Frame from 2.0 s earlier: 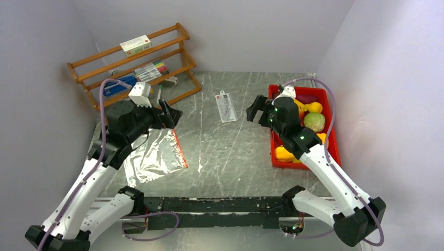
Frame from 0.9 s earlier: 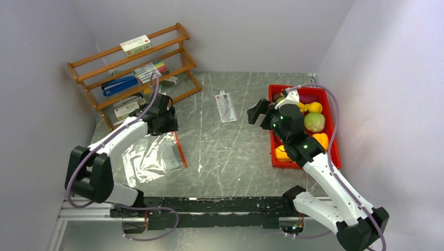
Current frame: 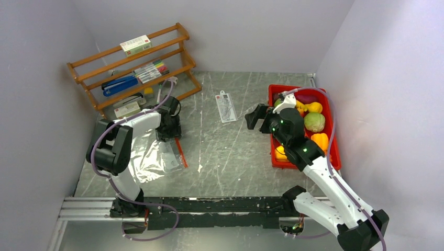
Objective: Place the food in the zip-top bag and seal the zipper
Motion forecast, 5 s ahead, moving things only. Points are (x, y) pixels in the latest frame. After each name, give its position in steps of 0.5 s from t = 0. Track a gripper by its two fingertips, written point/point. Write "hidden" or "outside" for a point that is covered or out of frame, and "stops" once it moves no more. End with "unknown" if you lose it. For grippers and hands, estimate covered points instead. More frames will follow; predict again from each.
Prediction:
clear zip-top bag with red zipper: (153, 155) (152, 154) (157, 153) (157, 153) (157, 153) (160, 153) (170, 153) stops
robot's left gripper: (166, 141)/(178, 139) (171, 140)/(176, 139) (185, 141)/(186, 141) (176, 138)/(189, 137) (169, 146)/(187, 145) (174, 145)/(182, 145) (188, 144)/(190, 143) (160, 140)/(180, 134) (156, 147)/(162, 145) (168, 149)/(172, 148) (165, 145)/(174, 141)
robot's right gripper: (246, 115)/(266, 117) (246, 116)/(265, 118) (243, 121)/(260, 121) (241, 122)/(258, 122) (241, 122)/(259, 122) (241, 122)/(259, 122) (238, 125)/(255, 126) (236, 127)/(252, 127) (219, 139)/(231, 138) (204, 145)/(216, 145) (200, 144)/(212, 145)

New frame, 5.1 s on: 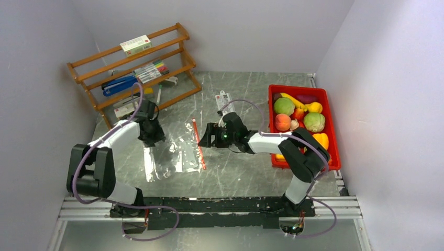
clear zip-top bag with red zipper: (172, 153) (172, 152) (173, 152) (175, 151) (176, 150) (178, 150) (182, 150) stops
robot's left gripper: (156, 145)/(164, 141) (141, 150)/(146, 148) (147, 153)/(153, 150) (165, 147)/(171, 143) (168, 146)/(172, 144) (170, 147)/(173, 145) (171, 147)/(174, 146) (175, 147)/(176, 147) stops
robot's right gripper: (199, 144)/(210, 145) (195, 146)/(206, 146) (195, 145)/(207, 145) (196, 143)/(208, 143) (188, 143)/(200, 144) (182, 140)/(191, 141) (189, 143)/(200, 143) (198, 134)/(211, 134) (194, 139)/(205, 139) (192, 141)/(200, 142) (196, 141)/(201, 142)

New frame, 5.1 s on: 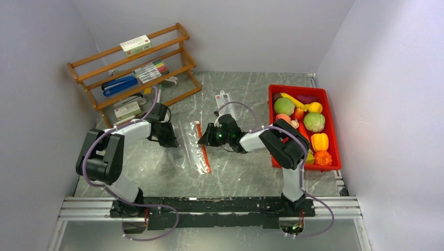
clear zip-top bag with red zipper: (184, 149) (185, 141) (187, 133) (189, 125) (188, 127) (187, 133) (187, 138) (187, 139) (185, 137) (182, 135) (181, 138)
robot's left gripper: (177, 147)/(179, 146) (166, 129)/(179, 124) (174, 112)/(184, 109) (183, 110)/(191, 107) (181, 111)/(187, 108) (182, 115)/(187, 113) (181, 117)/(186, 114) (182, 119)/(186, 116) (181, 117)/(182, 117) stops
robot's right gripper: (198, 142)/(200, 142) (205, 128)/(205, 128) (200, 109)/(201, 109) (193, 118)/(194, 118) (191, 120)/(192, 119) (189, 122)/(190, 121) (190, 120)/(191, 120) (186, 124)/(187, 123) (179, 132)/(188, 125) (183, 121)/(194, 116) (179, 128)/(190, 123)

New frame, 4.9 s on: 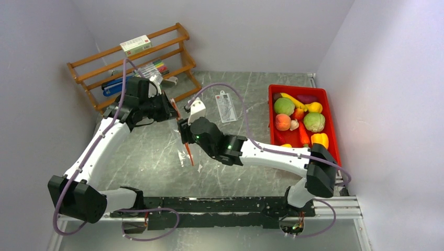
clear zip-top bag with red zipper: (180, 137) (183, 141) (191, 134) (198, 125) (205, 117) (206, 118) (201, 121) (196, 123) (193, 122) stops
robot's left gripper: (179, 116)/(180, 115) (177, 121)/(178, 121) (180, 122)/(181, 121) (183, 127)/(184, 127) (177, 123)/(189, 118) (182, 116)/(191, 112) (183, 117)/(191, 113) (183, 120)/(190, 117) (187, 123)/(188, 123) (181, 112)/(183, 112) (180, 119)/(181, 119)
robot's right gripper: (179, 127)/(190, 122) (189, 125)/(195, 123) (186, 126)/(191, 124) (204, 114)/(204, 113) (198, 108)/(199, 108) (194, 110)/(195, 110) (190, 113)/(191, 113) (192, 115)/(192, 115) (190, 116)/(191, 116) (208, 100)/(209, 100) (211, 110)/(212, 110)

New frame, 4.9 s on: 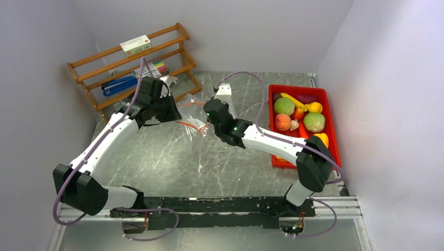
clear zip-top bag with red zipper: (193, 121) (190, 123) (188, 128) (180, 125) (178, 122) (186, 120) (190, 123) (190, 125) (194, 126) (198, 129) (199, 129)
robot's left gripper: (180, 117)/(181, 117) (182, 118)/(183, 118) (182, 119)/(183, 119) (179, 115)/(181, 115) (179, 106)/(180, 106) (180, 110)/(181, 110) (187, 112)/(188, 112) (189, 112)/(190, 112) (191, 113)/(193, 113) (192, 116)/(194, 116) (191, 119)/(192, 119)
robot's right gripper: (213, 107)/(214, 107) (200, 115)/(205, 114) (192, 115)/(203, 114) (190, 113)/(196, 113) (180, 110)/(181, 110) (187, 111)/(187, 111) (184, 119)/(185, 119) (189, 126)/(190, 127) (195, 127)/(196, 127) (198, 119)/(198, 119) (210, 107)/(211, 107)

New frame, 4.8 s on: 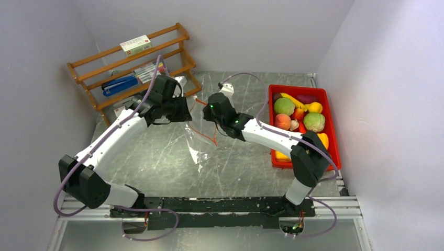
clear zip-top bag with red zipper: (201, 130) (196, 128) (191, 125) (188, 123) (193, 120) (198, 118) (200, 121) (200, 123) (197, 114) (198, 107) (197, 103)
robot's left gripper: (191, 119)/(192, 119) (191, 118)/(192, 118) (190, 110)/(191, 110) (188, 107)/(190, 107) (177, 98)/(179, 98) (183, 109)/(188, 110) (191, 120)/(204, 122) (192, 117)/(202, 118) (180, 101)/(181, 101) (172, 102)/(173, 102) (174, 103)/(175, 103)
robot's right gripper: (204, 109)/(205, 109) (207, 111)/(209, 111) (204, 108)/(215, 109) (193, 108)/(202, 111) (214, 108)/(214, 108) (212, 108)/(213, 108) (206, 107)/(206, 107) (205, 107)/(205, 107) (219, 107)/(220, 107) (218, 107)/(218, 107) (213, 106)/(215, 106)

